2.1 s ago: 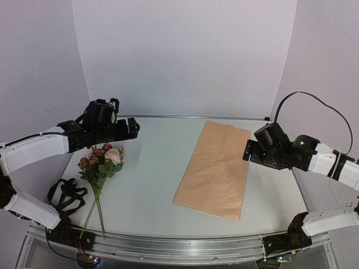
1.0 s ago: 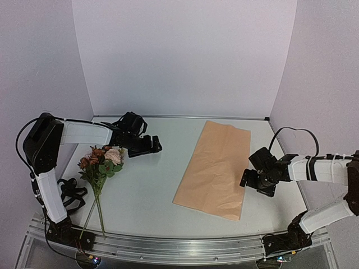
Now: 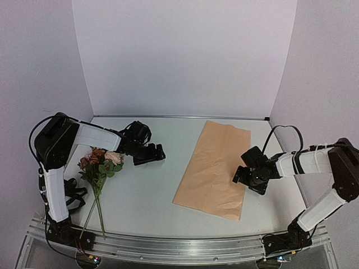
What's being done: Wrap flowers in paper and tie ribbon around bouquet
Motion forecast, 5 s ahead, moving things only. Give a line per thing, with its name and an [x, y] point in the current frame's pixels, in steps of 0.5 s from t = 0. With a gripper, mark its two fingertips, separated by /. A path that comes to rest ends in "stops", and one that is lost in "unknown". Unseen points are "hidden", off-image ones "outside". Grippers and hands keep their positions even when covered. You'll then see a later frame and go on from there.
left gripper: [165, 158]/[162, 151] [164, 160]/[161, 154] [168, 163]/[166, 159] [177, 172]/[176, 169] [177, 174]/[176, 172] [176, 176]/[176, 174] stops
right gripper: [234, 182]/[251, 189] [224, 177]/[241, 185] [227, 185]/[243, 194] [230, 196]/[244, 206] [227, 196]/[240, 206] [225, 196]/[235, 206] [224, 196]/[234, 206] [223, 196]/[233, 207] [221, 196]/[230, 206] [220, 191]/[231, 203] [223, 183]/[234, 197]

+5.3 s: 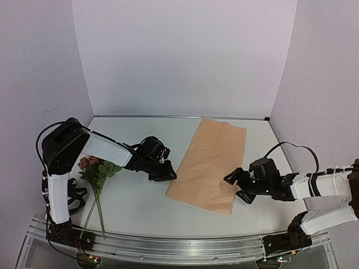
peach and cream wrapping paper: [210, 166] [210, 166] [210, 166] [210, 166] [210, 166] [210, 166] [205, 166] stops
left gripper: [177, 178]/[176, 176] [177, 178]/[176, 176] [177, 178]/[176, 176] [177, 178]/[176, 176] [177, 178]/[176, 176] [176, 176]/[176, 174] [189, 177]/[188, 174] [196, 174]/[195, 171] [199, 171]/[199, 168] [197, 170]/[197, 166] [196, 168]/[196, 164]
right gripper: [224, 179]/[236, 193] [225, 192]/[237, 207] [220, 194]/[232, 208] [221, 195]/[231, 208] [224, 197]/[228, 202] [218, 175]/[220, 176] [200, 161]/[202, 163] [198, 160]/[200, 162] stops

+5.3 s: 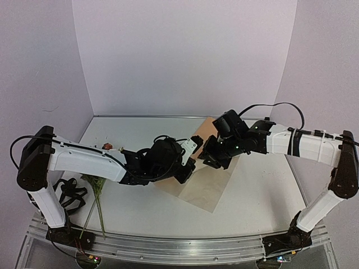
peach and cream wrapping paper: [203, 165] [193, 160] [185, 156] [185, 155] [184, 154] [182, 153] [183, 151] [189, 153] [192, 161] [195, 169] [196, 171]
left gripper: [195, 167]/[195, 163] [164, 148]/[164, 145] [150, 143]/[149, 142] [149, 145]/[149, 144] [150, 143]/[150, 141] [151, 143]/[150, 141] [147, 140]/[146, 138] [139, 139]/[138, 137] [134, 149]/[133, 147] [129, 160]/[128, 158] [123, 160]/[129, 155]
right gripper: [198, 157]/[203, 163] [205, 150]/[221, 161] [206, 158]/[219, 167] [211, 157]/[224, 169] [209, 152]/[220, 163] [209, 152]/[214, 158] [215, 150]/[218, 154] [229, 151]/[231, 156] [238, 162]/[244, 167] [248, 174]/[256, 178] [233, 175]/[243, 178]

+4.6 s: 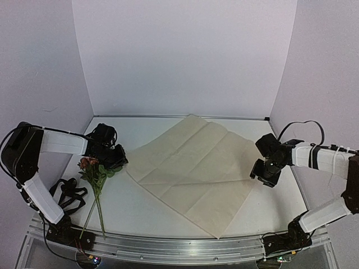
peach and cream wrapping paper: [196, 171] [196, 171] [196, 171] [196, 171] [196, 171] [196, 171] [194, 172] [191, 173] [190, 174] stops
bunch of artificial flowers: [100, 175] [100, 175] [100, 175] [100, 175] [97, 176] [95, 177] [108, 157] [126, 132] [150, 122] [178, 125] [197, 127]
left gripper: [128, 163]/[127, 160] [120, 159]/[131, 152] [106, 163]/[121, 157] [92, 189]/[112, 180] [95, 192]/[108, 186] [99, 194]/[104, 192] [111, 174]/[114, 172] [125, 149]/[128, 146] [147, 139]/[149, 136] [175, 141]/[178, 139] [196, 143]/[198, 141]
right gripper: [251, 177]/[260, 180] [225, 174]/[236, 177] [206, 173]/[218, 176] [204, 173]/[217, 175] [203, 175]/[216, 177] [203, 177]/[214, 179] [196, 181]/[208, 183] [187, 186]/[199, 187] [194, 185]/[206, 186] [213, 178]/[226, 181] [228, 173]/[240, 177]

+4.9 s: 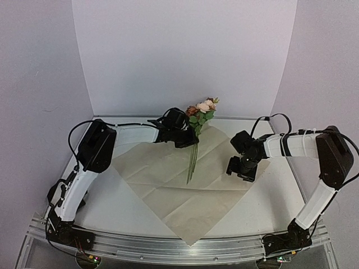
peach and cream wrapping paper: [191, 177] [191, 176] [190, 176] [189, 176] [189, 176] [187, 177] [183, 178] [182, 178] stops
bunch of artificial flowers: [198, 127] [195, 128] [195, 131] [197, 134] [197, 134] [195, 135] [192, 136] stops
left gripper: [196, 143]/[199, 141] [194, 144]/[196, 142] [190, 146]/[194, 143] [182, 148]/[190, 143] [169, 155]/[176, 151] [155, 167]/[159, 164] [146, 170]/[150, 167] [145, 170]/[148, 167] stops
right gripper: [227, 173]/[240, 178] [228, 173]/[240, 177] [226, 173]/[239, 176] [223, 167]/[235, 170] [211, 151]/[223, 155] [198, 142]/[208, 146] [193, 137]/[202, 143] [195, 138]/[202, 144] [196, 139]/[203, 145] [197, 138]/[204, 144] [198, 137]/[205, 144]

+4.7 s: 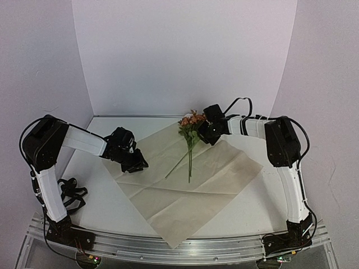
right gripper: [198, 136]/[205, 142] [199, 138]/[205, 145] [196, 138]/[203, 146] [197, 137]/[203, 143] [197, 135]/[203, 141] [198, 132]/[202, 137] [196, 125]/[199, 128] [194, 127]/[197, 129] [193, 132]/[196, 134] [195, 130]/[204, 135] [196, 129]/[209, 136]

